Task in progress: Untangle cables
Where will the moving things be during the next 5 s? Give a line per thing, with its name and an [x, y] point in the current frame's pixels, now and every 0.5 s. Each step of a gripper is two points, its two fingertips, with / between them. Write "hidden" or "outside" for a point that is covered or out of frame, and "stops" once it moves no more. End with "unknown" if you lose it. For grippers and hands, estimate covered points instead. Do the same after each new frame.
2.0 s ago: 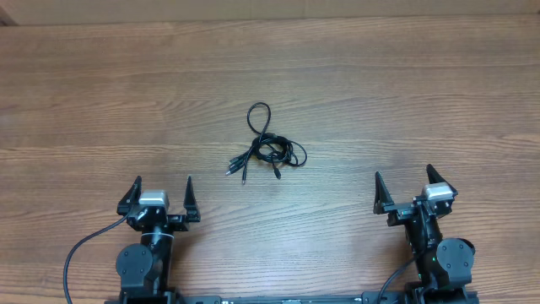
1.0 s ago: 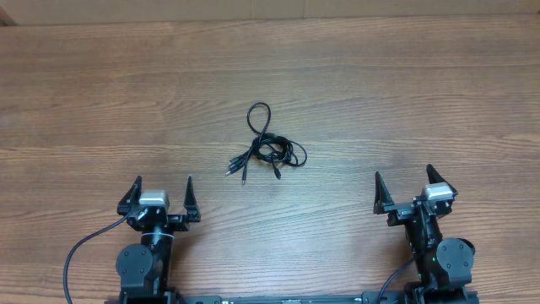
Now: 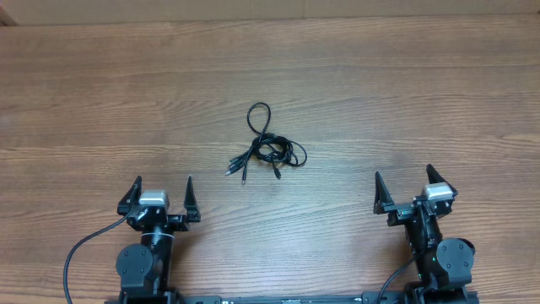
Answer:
robot's left gripper: [142, 178]/[188, 178] [142, 178]/[188, 178] [142, 178]/[188, 178] [142, 178]/[188, 178] [142, 178]/[188, 178] [142, 178]/[188, 178] [142, 178]/[188, 178] [137, 177]/[184, 176] [145, 173]/[193, 177] [151, 152]/[202, 167] [206, 137]/[237, 147]
robot's right gripper: [380, 174]/[426, 167] [380, 174]/[426, 167] [380, 174]/[426, 167] [380, 174]/[426, 167] [380, 174]/[426, 167] [380, 174]/[426, 167] [380, 174]/[426, 167] [380, 173]/[427, 166] [375, 175]/[420, 164] [392, 178]/[442, 164] [368, 166]/[409, 148]

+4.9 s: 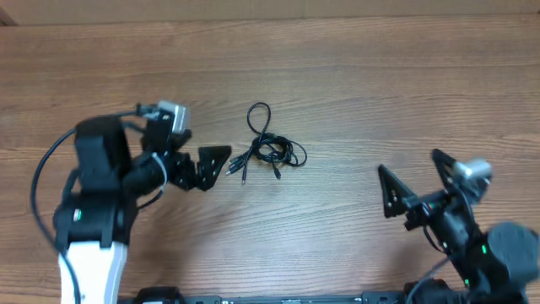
tangled black cable bundle: [267, 147] [267, 147] [267, 147] [267, 147] [268, 148] [270, 154] [269, 160] stops
robot's left gripper: [194, 135]/[230, 148] [234, 147]/[237, 146] [243, 150]/[244, 150] [242, 143]/[254, 139] [251, 151]/[262, 147] [254, 157]/[257, 156] [250, 166]/[258, 167] [252, 167]/[259, 168] [247, 159]/[266, 156] [253, 166]/[267, 161] [249, 172]/[260, 168]
robot's right gripper: [380, 167]/[426, 151] [332, 168]/[356, 149] [326, 163]/[327, 162] [324, 166]/[324, 166] [325, 165]/[327, 165] [324, 168]/[329, 170] [325, 169]/[327, 169] [320, 177]/[322, 178] stops

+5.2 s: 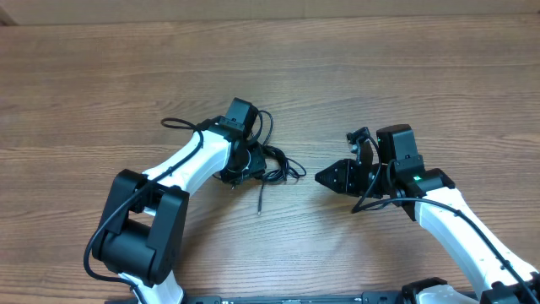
tangled black cable bundle: [270, 161] [268, 164] [283, 164] [285, 165] [289, 168] [294, 170] [289, 171] stops
robot's left gripper: [247, 176]/[259, 171] [254, 170]/[254, 170] [271, 163]/[271, 163] [272, 162]/[272, 162] [279, 164]/[279, 164] [284, 164]/[284, 164] [282, 163]/[282, 163] [275, 161]/[275, 161] [274, 160]/[274, 160] [276, 161]/[276, 161] [279, 162]/[279, 162]
robot's right gripper: [318, 178]/[321, 179] [318, 178]/[321, 179] [306, 188]/[310, 189] [300, 185]/[306, 187] [304, 166]/[311, 168] [314, 145]/[314, 146] [292, 179]/[292, 179] [292, 185]/[295, 186] [317, 175]/[327, 179] [301, 154]/[320, 158] [317, 156]/[339, 158]

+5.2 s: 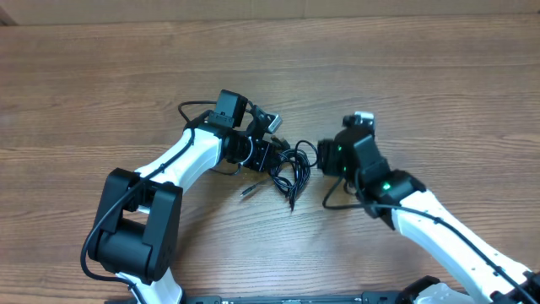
tangled black cable bundle: [289, 169] [291, 170] [294, 171] [297, 174] [300, 186] [304, 196] [308, 204] [311, 211] stops
robot's left gripper: [279, 162]/[279, 162] [283, 163]/[283, 163] [287, 165]/[287, 165] [287, 165]/[287, 165] [288, 170]/[288, 170] [298, 189]/[298, 189] [301, 197]/[301, 197] [303, 202]/[303, 202] stops
robot's right gripper: [321, 144]/[347, 147] [307, 152]/[328, 151] [316, 157]/[316, 157] [332, 139]/[332, 139] [342, 157]/[352, 158] [331, 154]/[341, 157] [308, 169]/[318, 173] [300, 176]/[308, 179] [302, 184]/[311, 186] [308, 179]/[314, 179] [337, 180]/[344, 182]

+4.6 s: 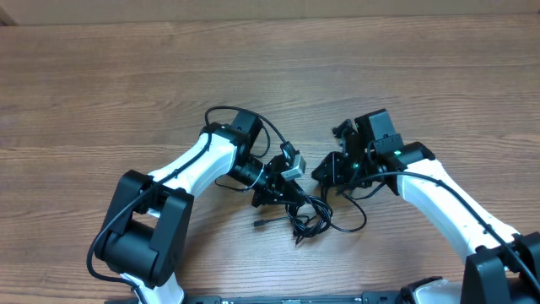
robot's right gripper: [317, 176]/[322, 176] [336, 176]/[344, 178] [312, 168]/[325, 170] [302, 176]/[314, 177] [294, 179]/[302, 180] [294, 181]/[300, 182] [294, 184]/[303, 186] [292, 184]/[301, 186] [289, 183]/[299, 184] [292, 190]/[292, 190] [316, 174]/[316, 174]

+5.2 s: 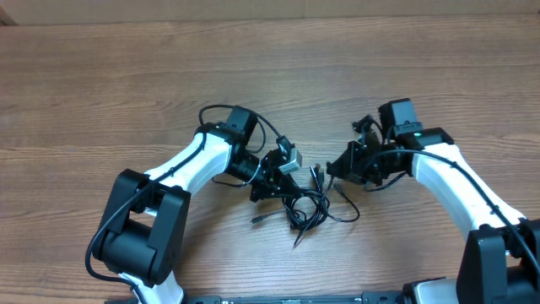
tangled black cable bundle: [310, 205] [301, 193] [294, 188] [289, 185] [284, 181] [279, 177] [279, 177] [279, 174] [279, 175] [280, 174] [284, 172]
robot's left gripper: [299, 195]/[299, 195] [293, 178]/[293, 178] [284, 172]/[284, 172] [280, 171]/[280, 171] [270, 161]/[270, 161] [258, 171]/[272, 171] [267, 174]/[267, 174] [269, 166]/[269, 166] [269, 164]/[269, 164] [268, 168]/[271, 167] [264, 172]/[277, 170]
robot's right gripper: [330, 172]/[330, 172] [339, 178]/[339, 178] [332, 180]/[332, 180] [308, 174]/[308, 174] [298, 149]/[298, 149] [300, 147]/[300, 147] [299, 151]/[299, 151] [290, 141]/[290, 141] [284, 147]/[284, 147] [295, 145]/[305, 149] [298, 172]/[308, 175]

